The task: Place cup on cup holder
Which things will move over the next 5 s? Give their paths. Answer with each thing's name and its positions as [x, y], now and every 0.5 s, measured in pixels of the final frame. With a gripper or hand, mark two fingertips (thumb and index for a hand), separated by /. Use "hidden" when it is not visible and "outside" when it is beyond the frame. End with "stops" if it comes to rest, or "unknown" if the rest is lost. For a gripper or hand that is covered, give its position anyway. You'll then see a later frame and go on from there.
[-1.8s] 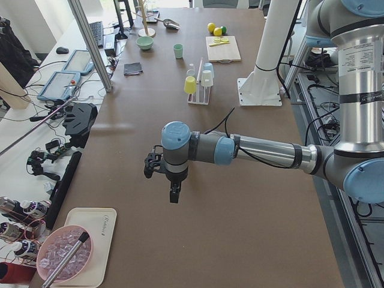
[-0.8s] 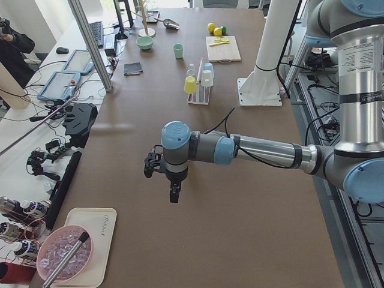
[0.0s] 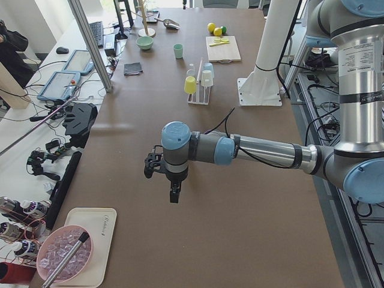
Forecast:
person's hand: [2, 37]/[0, 39] outside outside outside outside [3, 59]/[4, 65] [4, 59]/[5, 65] stops
robot's left gripper: [175, 200]/[179, 180] [175, 200]/[179, 180] [175, 200]/[179, 179] [175, 200]/[179, 179] [175, 200]/[179, 180] [168, 188]/[172, 169] [154, 162]/[160, 145] [152, 158]/[158, 142] [152, 159]/[156, 143] [154, 156]/[158, 141] [161, 154]/[165, 140]
robot's right gripper: [185, 10]/[184, 5] [180, 23]/[178, 17] [174, 33]/[171, 27] [169, 42]/[164, 36] [172, 51]/[165, 45] [178, 54]/[169, 50] [182, 56]/[172, 53] [185, 57]/[175, 54] [186, 55]/[176, 53] stops

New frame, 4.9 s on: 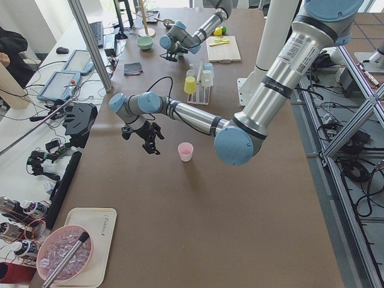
green cup: [178, 51] [179, 48] [179, 40] [178, 32] [177, 27] [176, 28] [175, 28] [174, 29] [173, 30] [172, 31] [175, 36]
robot's left gripper: [159, 154]/[163, 140] [165, 150]/[171, 137] [167, 150]/[174, 137] [172, 152]/[178, 139] [173, 155]/[179, 142] [173, 156]/[179, 144] [174, 157]/[181, 145] [177, 158]/[183, 145] [179, 159]/[185, 147] stops
robot's right gripper: [186, 53]/[176, 51] [186, 51]/[178, 49] [184, 43]/[177, 42] [181, 33]/[174, 31] [183, 30]/[176, 28] [185, 31]/[177, 29] [181, 31]/[173, 29] [180, 34]/[172, 32] [179, 37]/[170, 35] [177, 38]/[169, 36] [174, 39]/[166, 37]

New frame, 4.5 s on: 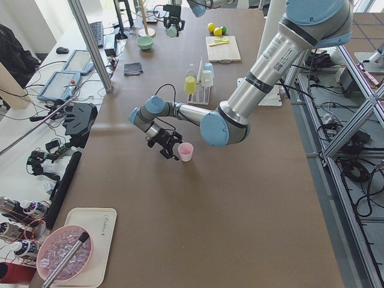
pink cup: [186, 152] [186, 152] [186, 152] [186, 152] [187, 147] [185, 141] [177, 133] [169, 125] [164, 114] [163, 100] [162, 88]
green cup: [172, 31] [175, 36] [179, 41] [182, 46] [184, 51] [186, 55] [187, 57] [188, 59] [189, 61] [190, 65] [191, 68]
robot's left gripper: [179, 160]/[186, 148] [180, 160]/[187, 148] [181, 161]/[188, 149] [183, 160]/[190, 149] [186, 158]/[192, 149] [185, 150]/[191, 142] [177, 141]/[184, 133] [162, 135]/[171, 128] [153, 121]/[162, 114] [147, 106]/[156, 100] [150, 86]/[159, 78]
robot's right gripper: [177, 38]/[168, 36] [174, 39]/[166, 37] [177, 43]/[169, 42] [182, 49]/[175, 49] [183, 54]/[175, 53] [188, 61]/[180, 59] [190, 64]/[182, 63] [191, 65]/[182, 63] stops

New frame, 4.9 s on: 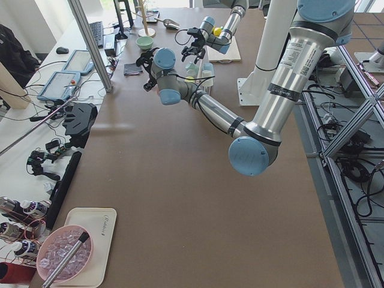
pink cup: [162, 88] hidden hidden hidden [205, 68] [206, 67] [206, 66] [205, 67] [204, 68] [204, 73] [204, 80]
robot's left gripper: [149, 89]/[158, 82] [154, 71]/[164, 63] [164, 58]/[174, 51] [180, 58]/[190, 53] [197, 69]/[206, 65] [202, 69]/[210, 65] [201, 69]/[209, 65] [200, 70]/[208, 66] [198, 69]/[206, 66] [198, 71]/[206, 68] [198, 73]/[205, 70]
robot's right gripper: [193, 64]/[182, 62] [193, 64]/[181, 61] [192, 60]/[180, 57] [193, 56]/[183, 53] [185, 47]/[177, 44] [175, 26]/[172, 22] [181, 14]/[181, 9] [191, 11]/[192, 6] [196, 11]/[197, 7] stops

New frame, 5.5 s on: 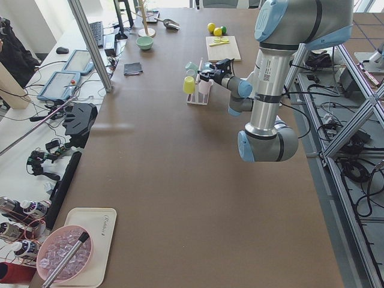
robot's left gripper: [198, 72]/[208, 67] [199, 66]/[211, 61] [190, 66]/[203, 62] [167, 76]/[180, 71] [148, 95]/[160, 88] [147, 120]/[156, 110] [154, 148]/[159, 134] [167, 178]/[168, 160] [180, 212]/[179, 190] [181, 218]/[181, 195] [180, 215]/[180, 192]

